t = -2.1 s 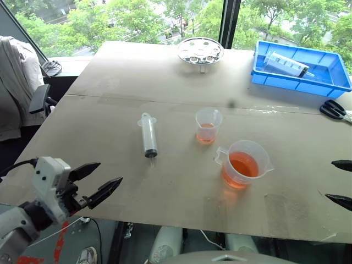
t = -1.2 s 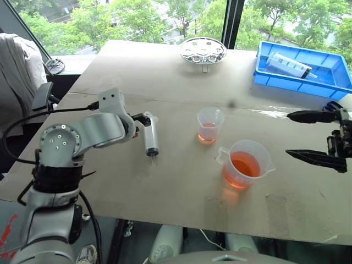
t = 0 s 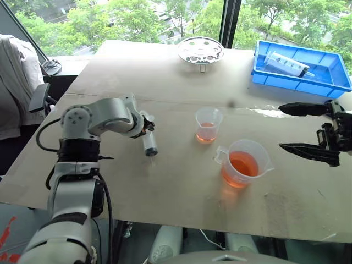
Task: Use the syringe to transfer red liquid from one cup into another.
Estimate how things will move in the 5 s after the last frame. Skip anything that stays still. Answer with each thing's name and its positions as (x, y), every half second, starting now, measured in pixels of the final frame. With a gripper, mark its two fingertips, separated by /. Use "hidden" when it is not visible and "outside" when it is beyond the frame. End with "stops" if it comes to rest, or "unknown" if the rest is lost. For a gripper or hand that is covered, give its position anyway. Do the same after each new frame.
clear plastic syringe: (149, 135) (195, 80) (256, 101) (272, 127) (265, 138) (262, 139) (262, 138) stops
left gripper: (154, 128)/(141, 129) (204, 77)/(193, 71) (262, 110)/(250, 92) (275, 139)/(267, 119) (268, 148)/(262, 130) (266, 148)/(260, 131) (266, 148)/(260, 131) (266, 147)/(261, 131) stops
right gripper: (279, 144)/(278, 108) (274, 125)/(289, 101) (286, 114)/(308, 93) (292, 115)/(313, 92) (294, 121)/(313, 100) (278, 129)/(293, 108) (278, 127)/(289, 111) (279, 124)/(285, 115) (279, 122)/(281, 117) (278, 119)/(281, 114) (279, 115)/(281, 110)

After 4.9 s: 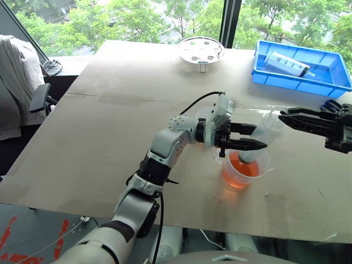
clear plastic syringe: (263, 136) (265, 134) (264, 135) (270, 120) (237, 37) (216, 78) (216, 90) (217, 92) (217, 92) (213, 93) (216, 99)
left gripper: (268, 145)/(261, 129) (267, 146)/(260, 129) (266, 147)/(259, 131) (272, 134)/(262, 118) (246, 33)/(234, 35) (223, 84)/(211, 75) (222, 98)/(211, 88) (223, 100)/(212, 89) (221, 101)/(211, 91) (219, 100)/(208, 90) (222, 102)/(212, 93)
right gripper: (278, 117)/(281, 112) (282, 111)/(284, 106) (283, 110)/(285, 105) (296, 117)/(308, 94) (303, 96)/(321, 74) (254, 62)/(274, 42) (228, 63)/(249, 42) (223, 61)/(242, 41) (221, 63)/(223, 56) (215, 65)/(217, 57) (214, 76)/(216, 69)

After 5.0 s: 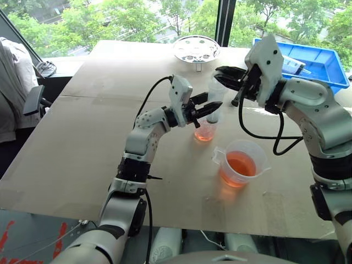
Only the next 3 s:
clear plastic syringe: (216, 99) (212, 92) (190, 80) (136, 82) (123, 141) (129, 142) (133, 140)
left gripper: (222, 102)/(212, 93) (219, 96)/(207, 86) (198, 82)/(185, 75) (145, 80)/(136, 76) (133, 135)/(127, 130) (145, 135)/(136, 129) (145, 155)/(125, 142)
right gripper: (214, 76)/(216, 69) (212, 73)/(217, 62) (226, 91)/(239, 61) (263, 142)/(271, 107) (271, 171)/(276, 134) (283, 177)/(288, 142) (307, 186)/(316, 160)

